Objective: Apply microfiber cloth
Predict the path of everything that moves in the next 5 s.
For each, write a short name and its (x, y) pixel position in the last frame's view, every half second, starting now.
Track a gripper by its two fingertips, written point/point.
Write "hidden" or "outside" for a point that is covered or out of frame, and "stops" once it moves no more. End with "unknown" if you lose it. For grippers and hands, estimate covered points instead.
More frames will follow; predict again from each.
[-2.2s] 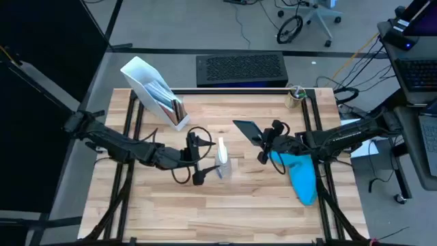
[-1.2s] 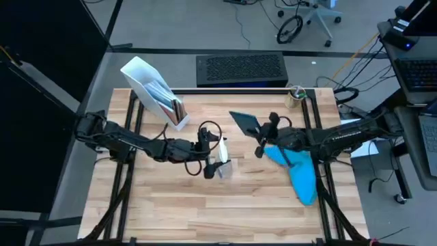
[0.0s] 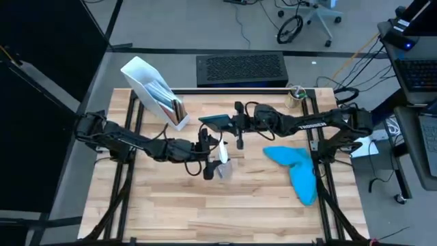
dark smartphone: (217, 123) (226, 124) (241, 132) (245, 137) (244, 135) (242, 135) (243, 136) (242, 138) (243, 144) (246, 149) (249, 154)
clear spray bottle: (223, 161) (218, 157) (217, 156) (216, 156) (215, 154) (214, 153) stops
left gripper: (228, 143)/(230, 159) (221, 139)/(225, 158) (218, 138)/(223, 157) (218, 138)/(223, 157) (216, 134)/(222, 154) (212, 131)/(219, 153) (204, 124)/(211, 147) (213, 122)/(218, 145) (241, 134)/(244, 157) (243, 142)/(244, 156) (246, 149)/(245, 155)
right gripper: (219, 127)/(221, 124) (231, 128)/(232, 125) (245, 135)/(247, 132) (249, 140)/(251, 137) (248, 139)/(250, 135) (247, 139)/(249, 135) (248, 140)/(250, 136) (249, 141)/(250, 138) (253, 148)/(254, 143) (259, 152)/(260, 144) (266, 156)/(266, 145)

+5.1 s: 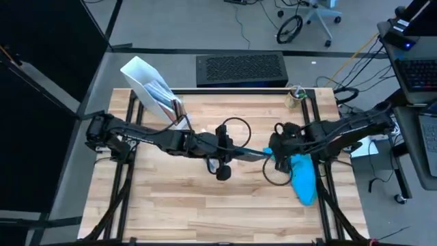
dark smartphone: (249, 154) (250, 159) (249, 166) (252, 174) (259, 181) (260, 179) stops
blue microfiber cloth: (296, 171) (296, 171) (296, 178) (295, 196) (287, 205) (274, 196) (271, 198) (269, 198) (268, 197) (270, 198) (274, 201)
left gripper: (247, 151)/(245, 154) (248, 156)/(246, 159) (249, 163)/(247, 166) (251, 171)/(249, 175) (255, 179)/(253, 182) (256, 177)/(255, 181) stops
right gripper: (267, 156)/(268, 146) (278, 165)/(280, 149) (283, 173)/(284, 163) (284, 188)/(285, 185) (279, 197)/(280, 194) (266, 190)/(267, 186) (263, 192)/(264, 189) (259, 193)/(260, 189) (253, 191)/(254, 188) (255, 190)/(256, 187) (262, 189)/(263, 187)

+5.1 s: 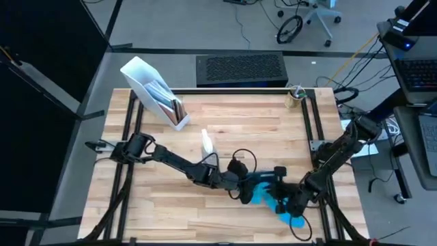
dark smartphone: (263, 179) (263, 180) (263, 181) (263, 181) (262, 182) (249, 190) (210, 195) (179, 186) (162, 178) stops
blue microfiber cloth: (275, 202) (273, 196) (271, 190) (280, 188) (298, 189) (299, 190) (299, 192) (298, 192) (297, 193) (296, 195) (295, 197)
left gripper: (257, 177)/(257, 180) (257, 178)/(257, 181) (257, 179)/(257, 182) (257, 178)/(257, 182) (256, 180)/(255, 183) (246, 189)/(245, 192) (208, 193)/(209, 196) (178, 185)/(179, 188) (163, 179)/(163, 183) (163, 181)/(164, 185) (163, 183)/(164, 188)
right gripper: (264, 189)/(265, 187) (262, 186)/(263, 183) (260, 183)/(262, 180) (277, 182)/(278, 180) (293, 182)/(294, 179) (296, 182)/(297, 179) (295, 181)/(296, 178) (295, 182)/(296, 179) (294, 183)/(295, 180) (292, 185)/(294, 182) (291, 187)/(292, 184)

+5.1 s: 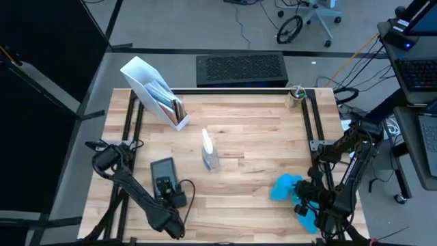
blue microfiber cloth: (295, 197) (292, 198) (283, 195) (287, 180) (293, 182) (291, 181) stops
left gripper: (163, 183)/(164, 189) (167, 182)/(169, 191) (182, 173)/(185, 184) (196, 179)/(196, 183) (195, 173)/(195, 176) (190, 161)/(190, 163) (186, 148)/(186, 150) (179, 144)/(179, 146) (173, 147)/(173, 149) stops
right gripper: (291, 187)/(292, 184) (287, 188)/(288, 185) (278, 188)/(279, 185) (281, 171)/(282, 166) (286, 167)/(287, 154) (278, 161)/(279, 153) (271, 155)/(271, 152) (271, 148)/(271, 147) (276, 144)/(276, 143) stops

